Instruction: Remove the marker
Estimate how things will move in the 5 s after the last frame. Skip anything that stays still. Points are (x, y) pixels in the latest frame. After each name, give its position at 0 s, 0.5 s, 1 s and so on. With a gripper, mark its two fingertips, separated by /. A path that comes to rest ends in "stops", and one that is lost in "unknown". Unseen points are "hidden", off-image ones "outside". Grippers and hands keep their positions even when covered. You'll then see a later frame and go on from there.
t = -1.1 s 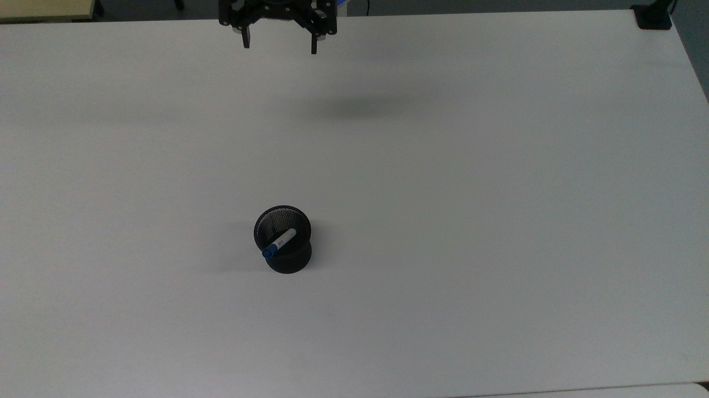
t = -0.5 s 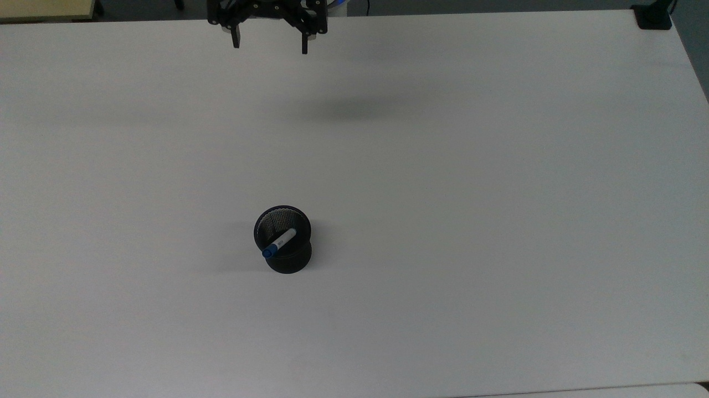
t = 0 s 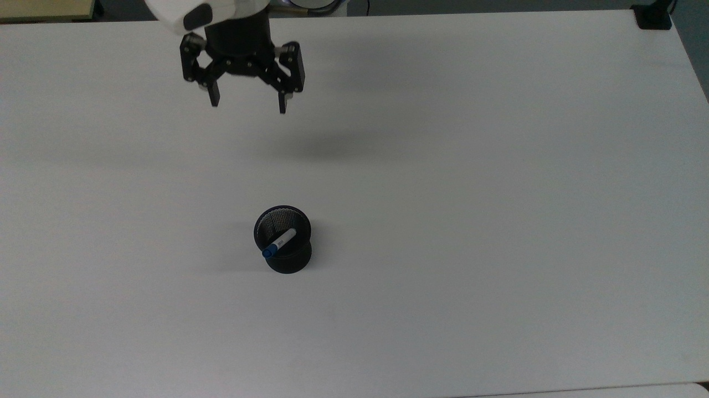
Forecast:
white marker with blue cap: (280, 242) (280, 242) (280, 242) (280, 241) (279, 240) (266, 228) (282, 205) (348, 187) (369, 202) (365, 213) (360, 221)
gripper: (218, 104)/(280, 110) (213, 195)/(271, 203) (230, 240)/(275, 245) (254, 258)/(291, 263) (266, 263)/(279, 265) (258, 260)/(270, 261) (244, 223)/(258, 225) (346, 212)/(359, 212) (365, 227)/(376, 226) (351, 225)/(391, 224) (325, 176)/(382, 177)

